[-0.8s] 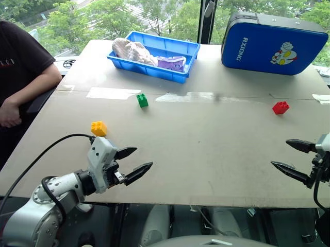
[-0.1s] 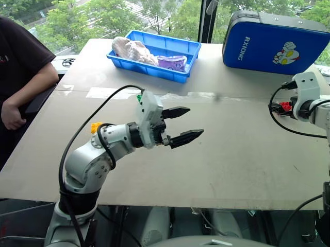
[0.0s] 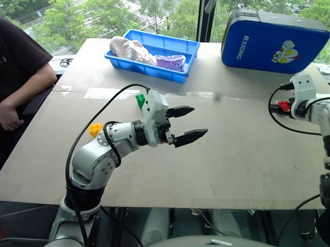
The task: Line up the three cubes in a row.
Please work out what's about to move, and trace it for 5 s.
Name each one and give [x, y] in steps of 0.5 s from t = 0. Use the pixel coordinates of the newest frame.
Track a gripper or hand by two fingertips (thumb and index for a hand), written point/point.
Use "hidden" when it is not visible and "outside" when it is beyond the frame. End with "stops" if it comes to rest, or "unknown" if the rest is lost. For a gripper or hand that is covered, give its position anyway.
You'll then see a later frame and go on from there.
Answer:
red toy block: [283, 107] [280, 106] [259, 113] [225, 125] [213, 130] [210, 132] [214, 133] stops
green toy block: [141, 101] [139, 101] [139, 101] [139, 101] [139, 101] [139, 101] [143, 100] hidden hidden [158, 107] [176, 127]
left gripper: [195, 109]/[208, 130] [197, 111]/[211, 132] [186, 120]/[199, 143] [167, 135]/[178, 160] [162, 139]/[173, 164] [159, 136]/[171, 159] [135, 111]/[153, 119] [130, 96]/[148, 94] [140, 96]/[154, 94] [157, 106]/[165, 109] [182, 126]/[183, 135]
right gripper: [278, 103]/[270, 107] [278, 103]/[272, 107] [258, 109]/[254, 116] [223, 119]/[223, 131] [211, 124]/[212, 137] [208, 122]/[210, 139] [226, 106]/[220, 129] [256, 99]/[240, 126] [267, 102]/[249, 130] [264, 113]/[247, 142] [260, 131]/[246, 161]
human hand: [23, 121]/[18, 127] [24, 124]/[18, 129] [24, 125]/[18, 130] [25, 125]/[18, 130] [22, 126]/[16, 131] [22, 127]/[15, 131] [28, 124]/[23, 130] [30, 125]/[26, 132] stops

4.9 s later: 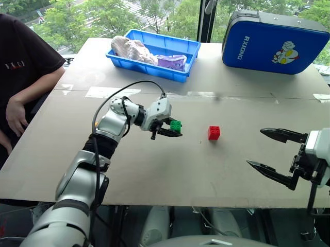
green toy block: [176, 127] [178, 129] [181, 131] [183, 131] stops
yellow toy block: [101, 129] [100, 129] [99, 129] [100, 129] [102, 128] [101, 127] [119, 124] [153, 125] [160, 129] [158, 130] [154, 132]
left gripper: [181, 126]/[183, 135] [184, 127]/[185, 136] [186, 126]/[187, 139] [157, 110]/[165, 123] [104, 101]/[124, 105] [93, 123]/[110, 121] [116, 121]/[126, 123] [156, 119]/[159, 129] [162, 124]/[164, 134] [160, 124]/[162, 135] [153, 121]/[156, 136]
right gripper: [260, 130]/[246, 160] [260, 135]/[247, 165] [259, 139]/[247, 170] [250, 137]/[238, 168] [232, 127]/[224, 160] [226, 124]/[222, 158] [230, 126]/[225, 160] [235, 129]/[226, 163] [236, 128]/[225, 160] [239, 129]/[227, 161] [245, 134]/[233, 165]
human hand: [28, 125]/[25, 133] [29, 124]/[26, 131] [29, 123]/[27, 131] [29, 123]/[27, 131] [30, 122]/[28, 129] [30, 122]/[28, 129] [32, 121]/[29, 129] [32, 121]/[29, 128] [32, 121]/[29, 128] [32, 121]/[30, 129] [27, 125]/[24, 133]

